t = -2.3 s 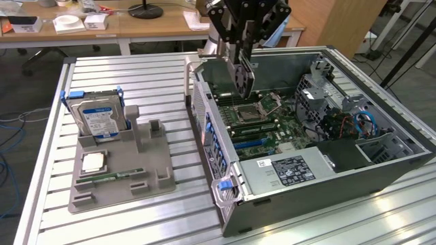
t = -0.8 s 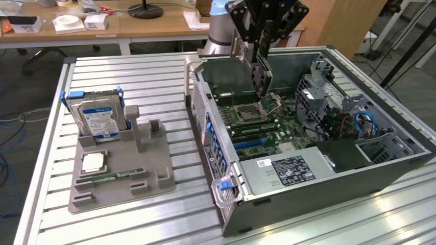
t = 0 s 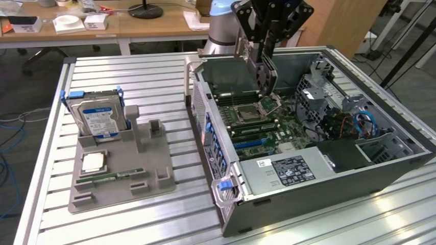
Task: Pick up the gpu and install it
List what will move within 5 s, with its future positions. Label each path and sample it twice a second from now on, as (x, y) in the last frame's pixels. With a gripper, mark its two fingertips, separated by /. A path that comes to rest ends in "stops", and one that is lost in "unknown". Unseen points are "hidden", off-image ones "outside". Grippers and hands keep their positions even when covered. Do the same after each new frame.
graphics card: (262, 67) (264, 67) (267, 67) (269, 66) (272, 66) (276, 66) (281, 65) (286, 65) (291, 64) (295, 63) (297, 63)
gripper: (264, 60)/(256, 61) (267, 60)/(259, 61) (269, 60)/(262, 61) (272, 60)/(264, 60) (275, 60)/(267, 60) (279, 59)/(271, 60) (284, 59)/(277, 59) (290, 58)/(283, 59) (296, 58)/(289, 59) (301, 58)/(293, 58) (302, 58)/(295, 58)

